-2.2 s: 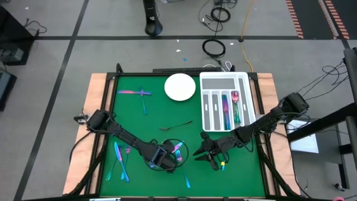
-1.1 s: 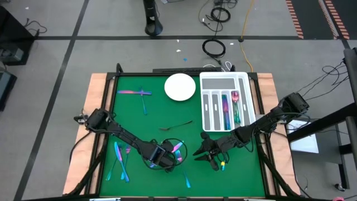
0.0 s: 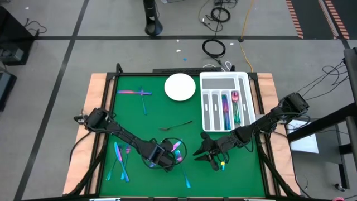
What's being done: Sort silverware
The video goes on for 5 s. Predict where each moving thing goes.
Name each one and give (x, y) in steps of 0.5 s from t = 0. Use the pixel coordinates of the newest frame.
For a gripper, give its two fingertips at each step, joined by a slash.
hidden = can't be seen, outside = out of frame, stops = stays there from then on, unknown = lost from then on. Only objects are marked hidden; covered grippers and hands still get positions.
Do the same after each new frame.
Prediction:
iridescent table knife: (166, 153) (166, 153) (166, 153) (166, 152) (172, 143) (177, 133) (182, 125) (184, 123) (185, 123) (190, 120) (205, 114)
robot's left gripper: (163, 153)/(165, 155) (163, 153)/(165, 156) (163, 154)/(164, 155) (164, 152)/(165, 154) (169, 142)/(170, 144) (178, 131)/(179, 132) (178, 128)/(180, 129) (183, 126)/(184, 127) (183, 124)/(184, 125) (184, 123)/(186, 125) (172, 123)/(175, 127)
robot's right gripper: (194, 160)/(193, 156) (194, 160)/(193, 156) (194, 160)/(193, 156) (194, 160)/(193, 156) (191, 143)/(192, 140) (186, 134)/(188, 131) (187, 130)/(190, 124) (187, 124)/(190, 119) (186, 118)/(189, 114) (187, 114)/(187, 114) (205, 104)/(205, 104)

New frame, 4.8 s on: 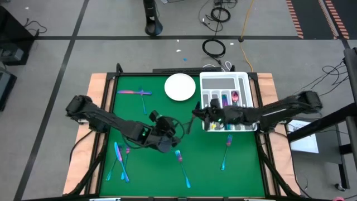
iridescent table knife: (193, 118) (222, 108) (225, 108) (226, 109) stops
robot's left gripper: (175, 118)/(179, 122) (167, 128)/(170, 132) (178, 146)/(179, 151) (178, 146)/(179, 152) (178, 146)/(179, 152) (178, 147)/(179, 152) (178, 147)/(179, 152) (174, 144)/(175, 149) (169, 124)/(171, 128) (157, 105)/(159, 110) (142, 93)/(143, 97)
robot's right gripper: (192, 111)/(192, 111) (219, 101)/(219, 101) (221, 103)/(221, 103) (224, 99)/(224, 99) (227, 101)/(227, 101) (226, 104)/(226, 104) (224, 101)/(226, 101) (220, 94)/(222, 94) (214, 98)/(216, 96) (210, 109)/(210, 106) (207, 128)/(206, 124)

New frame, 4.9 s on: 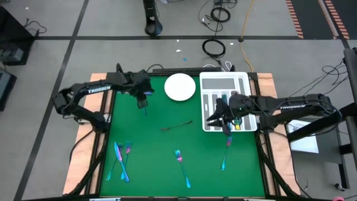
iridescent table knife: (134, 93) (134, 93) (134, 93) (134, 93) (134, 93) (134, 93) (138, 92) (140, 92) (141, 91) stops
robot's left gripper: (144, 94)/(145, 98) (139, 91)/(139, 95) (135, 91)/(135, 95) (135, 90)/(135, 94) (135, 93)/(135, 97) (136, 92)/(136, 93) (139, 91)/(139, 91) (141, 91)/(141, 91) (144, 90)/(144, 90) (137, 88)/(138, 91) (139, 89)/(139, 92)
robot's right gripper: (207, 125)/(206, 121) (207, 134)/(206, 131) (207, 137)/(206, 133) (208, 137)/(206, 133) (208, 137)/(206, 133) (208, 137)/(206, 133) (208, 137)/(206, 133) (206, 134)/(205, 130) (199, 126)/(199, 122) (195, 127)/(195, 123) (196, 128)/(196, 124)

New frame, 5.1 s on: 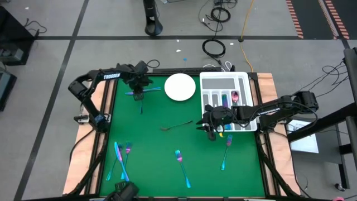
robot's left gripper: (138, 89)/(139, 93) (138, 92)/(139, 95) (138, 93)/(138, 94) (136, 90)/(137, 91) (141, 86)/(141, 88) (146, 85)/(146, 89) (143, 87)/(143, 91) (142, 91)/(143, 94) (142, 91)/(142, 92) (144, 90)/(144, 91) (145, 90)/(145, 91)

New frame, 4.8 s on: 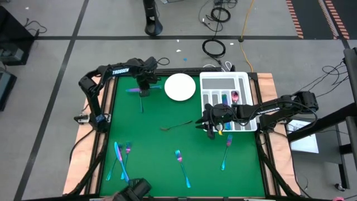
iridescent table knife: (144, 89) (149, 96) (154, 103) (162, 108) (169, 112) (171, 113) (171, 113) (177, 104) (190, 91) (211, 93) (221, 98)
robot's left gripper: (146, 88)/(146, 89) (143, 94)/(143, 95) (155, 102)/(155, 103) (166, 110)/(166, 111) (169, 110)/(169, 111) (169, 109)/(169, 110) (170, 110)/(169, 111) (171, 105)/(169, 111) (158, 115)/(157, 122) (162, 129)/(160, 137) (161, 131)/(159, 139)
robot's right gripper: (195, 127)/(195, 123) (191, 117)/(192, 114) (190, 111)/(192, 107) (186, 112)/(188, 111) (180, 117)/(182, 116) (179, 117)/(180, 116) (179, 120)/(179, 120) (182, 115)/(182, 115) (200, 100)/(200, 100) (219, 101)/(219, 101) (223, 110)/(223, 110)

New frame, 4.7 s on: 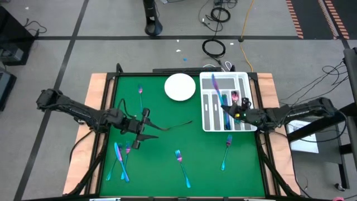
iridescent table knife: (219, 94) (221, 101) (224, 109) (224, 110) stops
robot's left gripper: (161, 130)/(159, 137) (161, 132)/(159, 139) (161, 132)/(159, 140) (161, 132)/(159, 140) (161, 132)/(159, 139) (161, 133)/(159, 140) (160, 136)/(158, 142) (147, 142)/(149, 146) (130, 159)/(136, 161) (126, 161)/(132, 162) (116, 162)/(123, 163)
robot's right gripper: (221, 106)/(221, 106) (222, 116)/(222, 116) (226, 120)/(226, 120) (230, 122)/(230, 122) (229, 123)/(230, 124) (228, 124)/(230, 124) (223, 120)/(226, 120) (210, 120)/(212, 117) (199, 134)/(201, 131) (200, 149)/(201, 145) (201, 153)/(202, 149)

